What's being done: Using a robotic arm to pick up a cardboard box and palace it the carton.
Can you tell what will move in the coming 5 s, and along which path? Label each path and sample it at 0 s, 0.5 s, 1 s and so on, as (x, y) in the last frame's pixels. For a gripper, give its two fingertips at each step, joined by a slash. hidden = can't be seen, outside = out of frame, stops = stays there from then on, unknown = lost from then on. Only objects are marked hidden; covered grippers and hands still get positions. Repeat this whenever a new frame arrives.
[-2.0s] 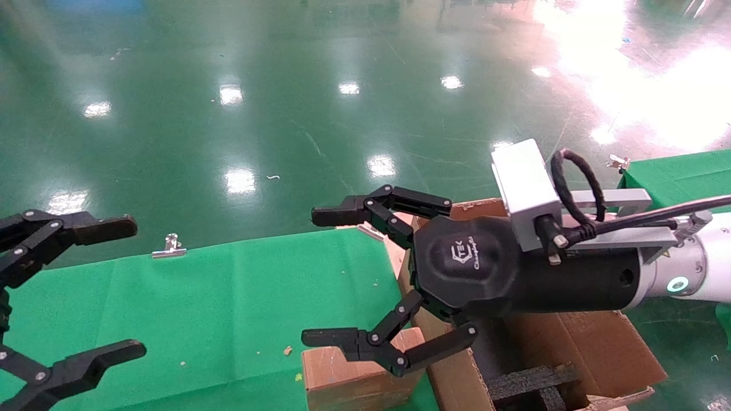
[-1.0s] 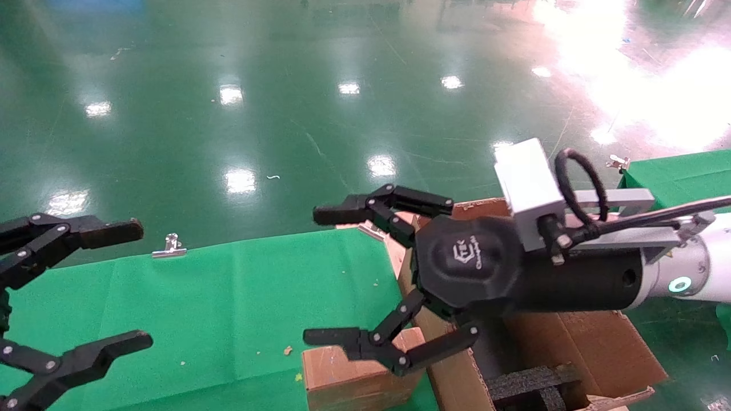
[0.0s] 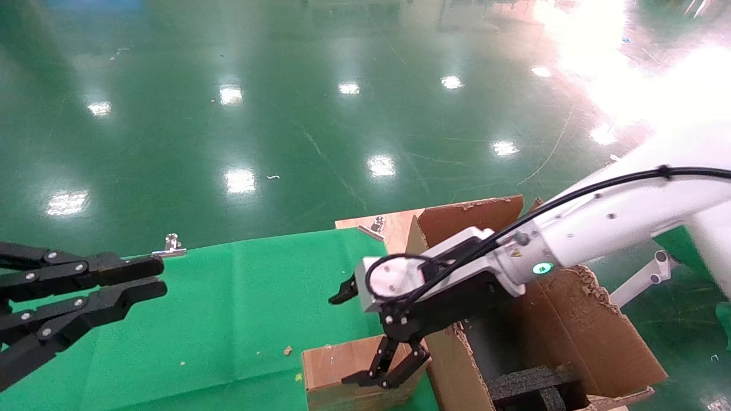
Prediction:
small cardboard box: (362, 373) (362, 373) (362, 373) (362, 373) (362, 372) (359, 364) (345, 255) (401, 213) (530, 211) (587, 274) (585, 290)
robot's left gripper: (72, 311)/(70, 290) (72, 303)/(72, 297) (72, 303)/(72, 297) (71, 310)/(70, 290) (64, 335)/(61, 271) (45, 365)/(42, 255) (39, 373)/(37, 252) stops
robot's right gripper: (353, 375)/(341, 314) (375, 383)/(356, 328) (378, 387)/(357, 333) (377, 386)/(357, 335) (371, 381)/(356, 343) (356, 348)/(350, 331) (344, 235)/(341, 221) (403, 192)/(401, 179) (521, 199)/(522, 187) (580, 252)/(585, 245) (590, 270)/(596, 266)

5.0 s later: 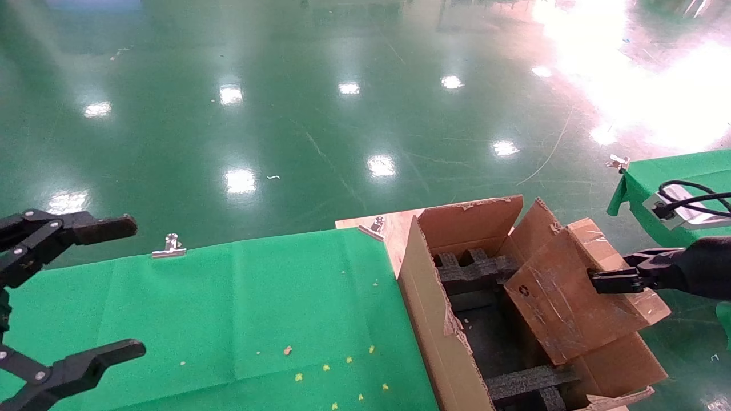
small cardboard box: (585, 290) (581, 287) (574, 293) (566, 301) (556, 308) (547, 316) (545, 322) (544, 323) (539, 321) (523, 332) (523, 332)
robot's right gripper: (590, 270)/(596, 266) (588, 270)/(595, 267) (590, 278)/(598, 277) (576, 283)/(583, 282) (556, 291)/(563, 290) (543, 307)/(549, 305) (540, 315)/(546, 314) (539, 316)/(547, 313) (534, 307)/(553, 301) (516, 258)/(545, 248) (464, 231)/(494, 214)

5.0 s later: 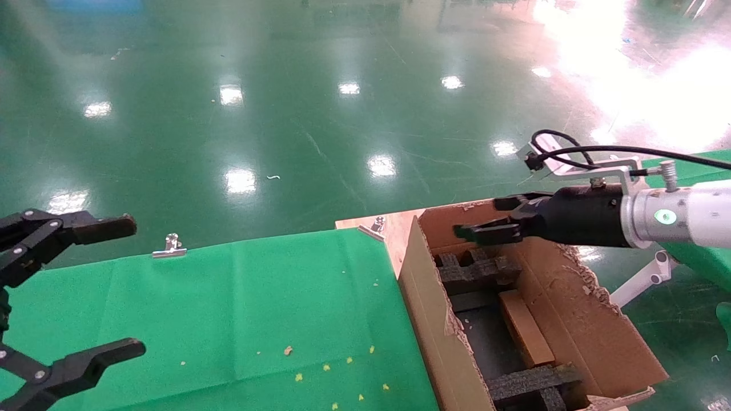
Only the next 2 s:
robot's right gripper: (464, 231)/(494, 214) (437, 237)/(464, 216) (398, 247)/(422, 217) (357, 264)/(377, 220) (324, 289)/(338, 223)

